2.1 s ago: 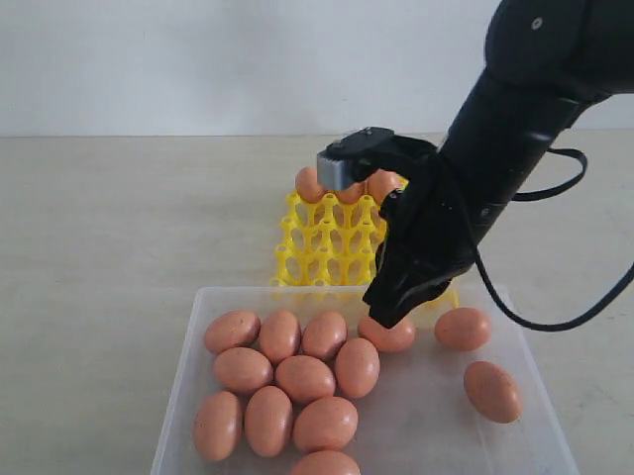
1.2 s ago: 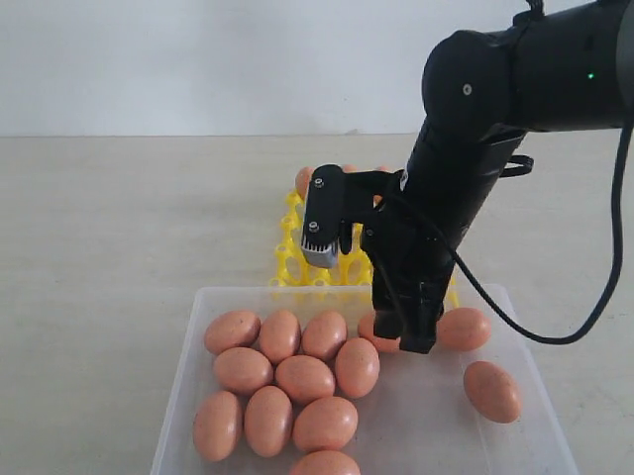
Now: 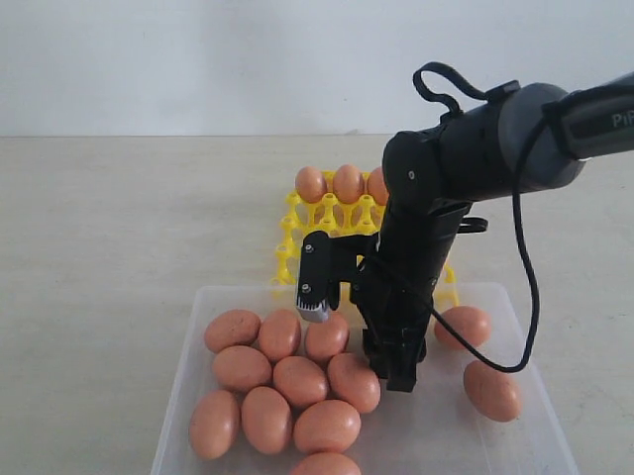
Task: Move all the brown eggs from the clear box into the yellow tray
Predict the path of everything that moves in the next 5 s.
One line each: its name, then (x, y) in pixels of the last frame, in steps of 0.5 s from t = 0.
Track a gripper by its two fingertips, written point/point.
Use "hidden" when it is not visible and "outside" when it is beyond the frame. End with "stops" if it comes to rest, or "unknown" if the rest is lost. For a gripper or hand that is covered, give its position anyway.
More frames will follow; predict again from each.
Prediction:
brown egg: hidden hidden (370, 291) (330, 165) (327, 65) hidden hidden (442, 135) (429, 156) (422, 173) (419, 176)
brown egg: (354, 382) (354, 381) (358, 375) (379, 352) (400, 329) stops
robot's right gripper: (378, 372)/(375, 331) (380, 376)/(381, 340) (340, 320)/(355, 289) (283, 138)/(319, 125) (301, 11)/(344, 10) outside (438, 88)/(477, 78) (386, 141)/(416, 131) (389, 138)/(413, 135) (399, 174)/(423, 169) (396, 179)/(421, 171)

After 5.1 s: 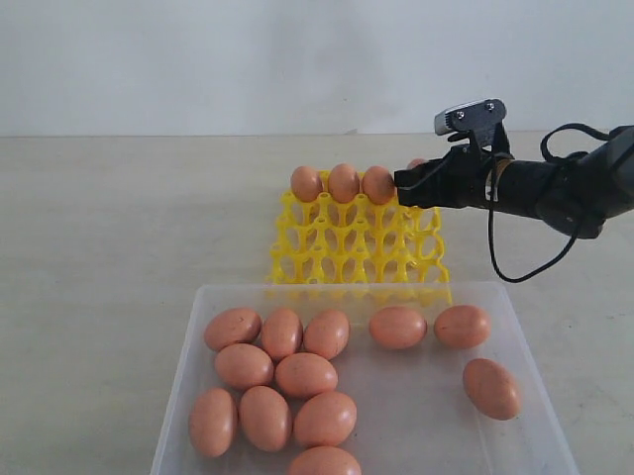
brown egg: (419, 176) hidden (415, 189) stops
robot's right gripper: (395, 179)/(421, 171) (389, 174)/(414, 165) (388, 105)/(414, 105) (305, 172)/(305, 172) (261, 232)/(261, 232) (485, 116)/(485, 116) outside outside outside (131, 216)/(131, 216) (161, 176)/(161, 176)

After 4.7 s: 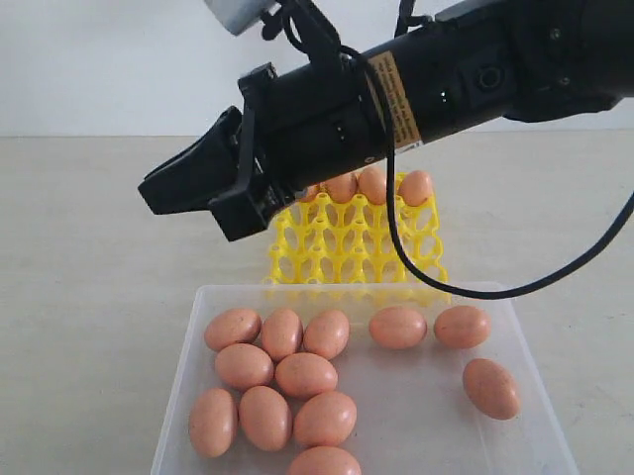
brown egg: (266, 419) (266, 419) (266, 419) (266, 419) (266, 419) (267, 417) (272, 418) (184, 163) (243, 104) hidden hidden
brown egg: (213, 423) (213, 423) (213, 423) (213, 423) (213, 423) (213, 423) (217, 422) (231, 417) (237, 415) stops
brown egg: (325, 420) (325, 420) (325, 420) (325, 420) (325, 420) (326, 418) (330, 417) (323, 422) (314, 418) stops
robot's right gripper: (146, 196)/(146, 196) (253, 119)/(253, 119) (425, 287)/(425, 287) (276, 391)/(299, 348) (242, 436)/(275, 394) (244, 439)/(278, 401) (253, 447)/(283, 412) (169, 223)/(211, 195) (231, 126)/(266, 109) (265, 197)/(292, 177) (286, 209)/(313, 191)

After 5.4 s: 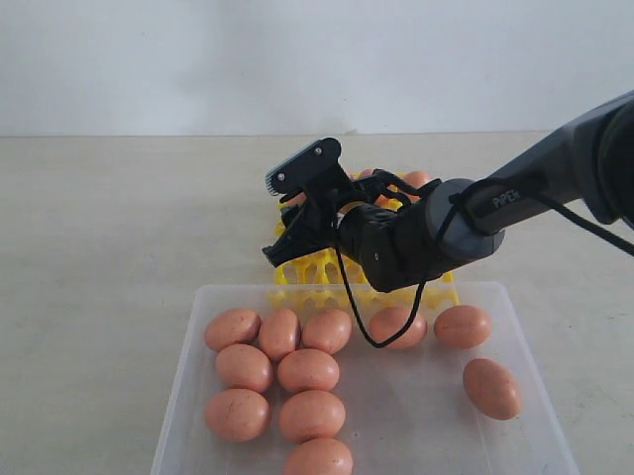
brown egg: (398, 328) (399, 329) (399, 331) (399, 332) (399, 332) (399, 332) (399, 332) (399, 332) (399, 334) (395, 342) (392, 292)
robot's right gripper: (287, 215)/(314, 195) (286, 218)/(315, 197) (287, 223)/(314, 199) (287, 227)/(313, 202) (286, 226)/(313, 201) (286, 228)/(313, 202) (285, 137)/(301, 125) (406, 349)/(407, 343) (392, 369)/(394, 316) (399, 387)/(401, 336) (383, 385)/(389, 349)

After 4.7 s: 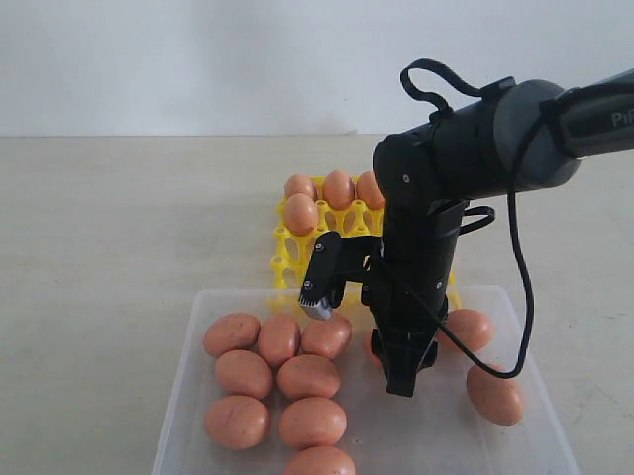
brown egg: (392, 345) (392, 257) (392, 168) (364, 118) (329, 154) (325, 176) (328, 187) (330, 196) hidden (339, 216) (339, 216)
robot's right gripper: (397, 377)/(399, 340) (354, 379)/(368, 345) (367, 196)/(403, 175) (327, 140)/(364, 131) (309, 197)/(340, 188) (307, 212)/(335, 197) (311, 208)/(338, 192) (310, 216)/(344, 197) (306, 176)/(344, 154) (388, 236)/(389, 235) (443, 451)/(443, 449)

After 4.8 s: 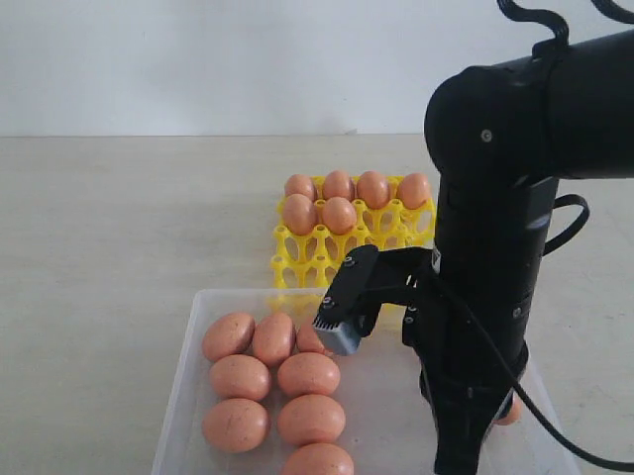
robot's right gripper: (455, 438)/(455, 436) (423, 466)/(422, 464) (390, 450)/(389, 448) (336, 433)/(335, 431) (325, 461)/(321, 447) outside/(279, 394) outside/(317, 425) (321, 473)/(313, 413) outside/(301, 427) outside/(317, 454) outside/(311, 447)

